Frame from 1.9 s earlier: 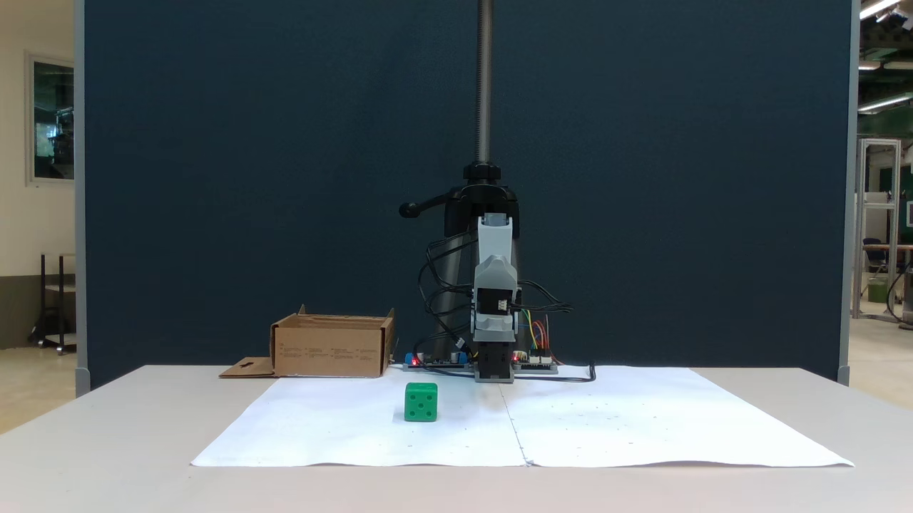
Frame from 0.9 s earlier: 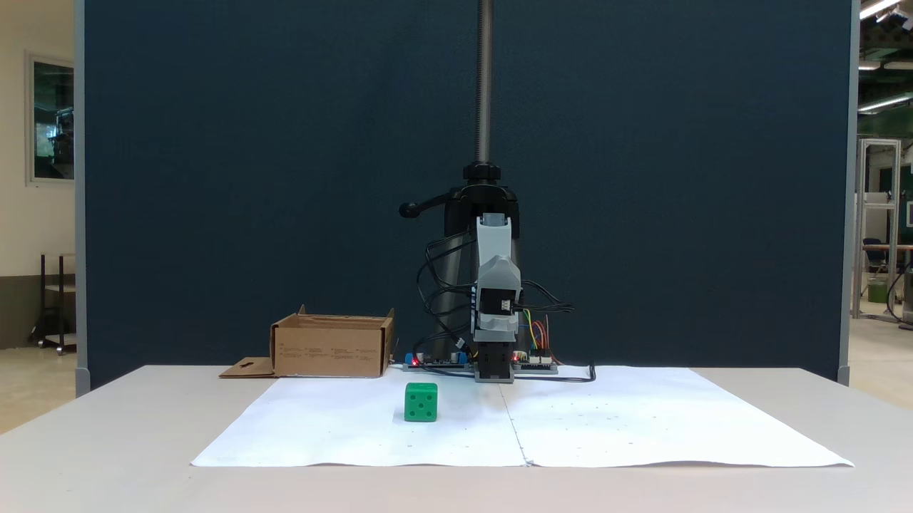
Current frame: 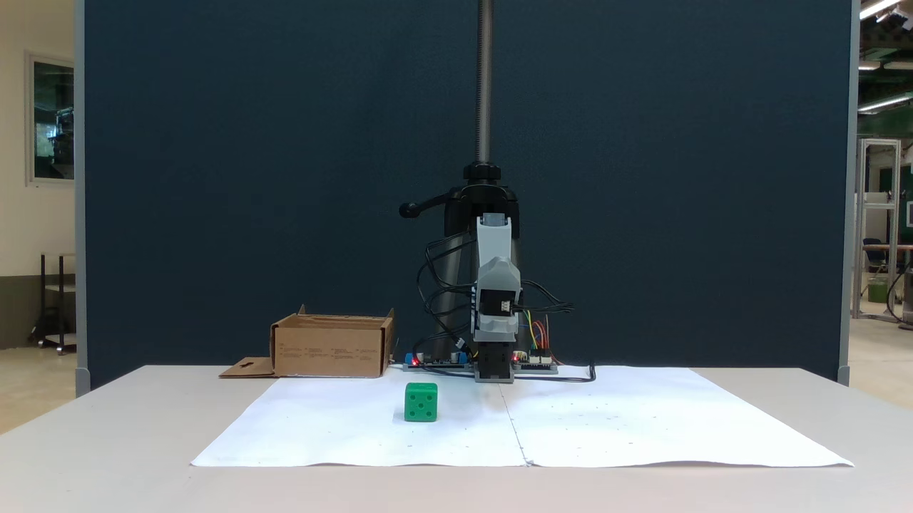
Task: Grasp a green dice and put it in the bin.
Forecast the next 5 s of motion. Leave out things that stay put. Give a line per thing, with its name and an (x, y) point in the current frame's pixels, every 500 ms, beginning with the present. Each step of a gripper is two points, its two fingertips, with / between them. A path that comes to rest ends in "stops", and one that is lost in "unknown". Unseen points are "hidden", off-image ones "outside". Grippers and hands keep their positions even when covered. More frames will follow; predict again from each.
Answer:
gripper: (505, 245)/(507, 292) (505, 246)/(507, 293) (496, 235)/(497, 281) (476, 273)/(481, 311) (439, 269)/(464, 294) (371, 293)/(412, 308) (336, 313)/(381, 325) (333, 342)/(370, 349) (357, 346)/(379, 350) (403, 370)/(414, 366) (412, 372)/(422, 367)

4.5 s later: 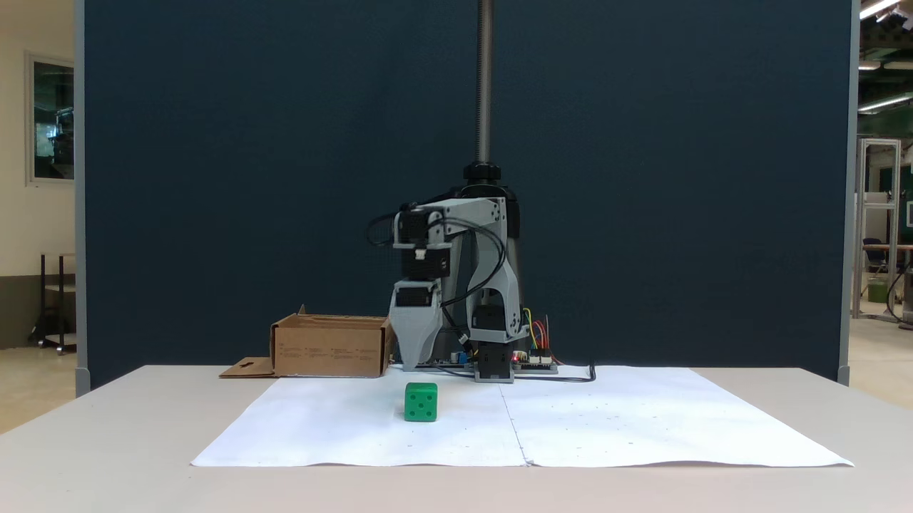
green dice: (421, 402) (421, 402) (421, 402) (421, 402) (421, 402) (421, 402) (421, 402) (421, 402) (421, 402) (423, 401) (416, 380)
gripper: (403, 370)/(414, 366) (412, 372)/(422, 367) (412, 395)/(421, 385) (406, 409)/(416, 399) (409, 420)/(415, 410) (407, 423)/(414, 412) (416, 428)/(420, 418) (417, 428)/(420, 420) (413, 428)/(417, 419) (411, 427)/(417, 421) (401, 410)/(410, 407)

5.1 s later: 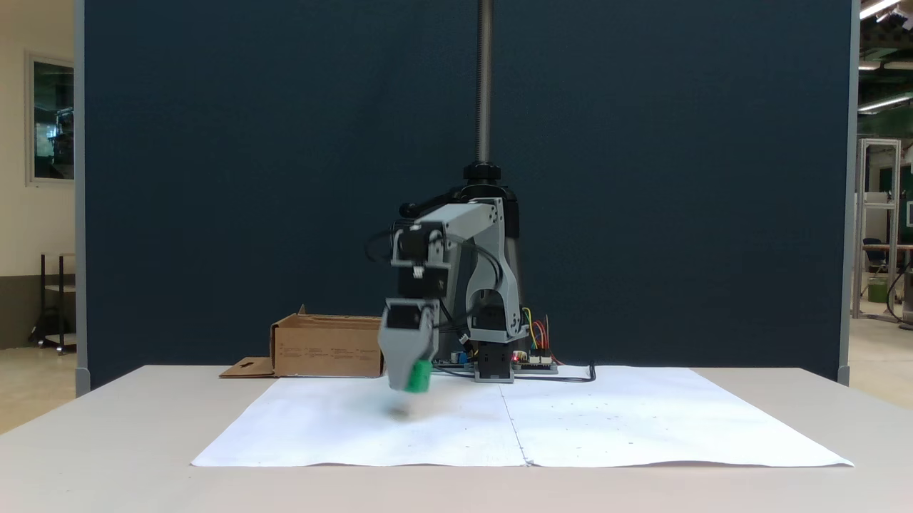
green dice: (414, 375) (325, 294) (306, 265) (312, 279) hidden hidden hidden hidden hidden hidden hidden
gripper: (389, 390)/(400, 391) (289, 282)/(307, 296) (273, 246)/(286, 260) (285, 270)/(298, 281) (309, 301)/(325, 308) (288, 288)/(318, 304) (272, 226)/(302, 256) (337, 209)/(365, 248) (489, 270)/(497, 302) (514, 335)/(516, 364) (494, 346)/(500, 382)

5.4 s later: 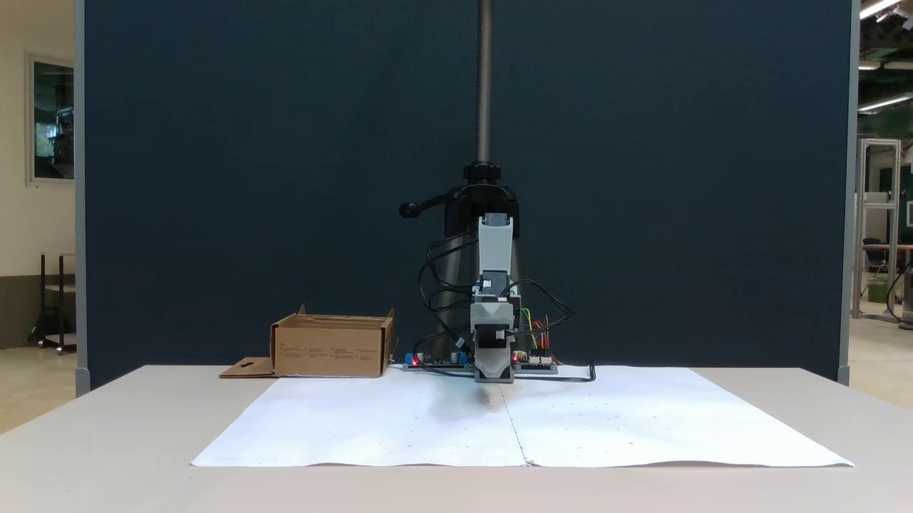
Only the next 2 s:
gripper: (495, 305)/(499, 349) (509, 263)/(508, 310) (511, 237)/(511, 283) (509, 224)/(509, 268) (509, 224)/(509, 268)

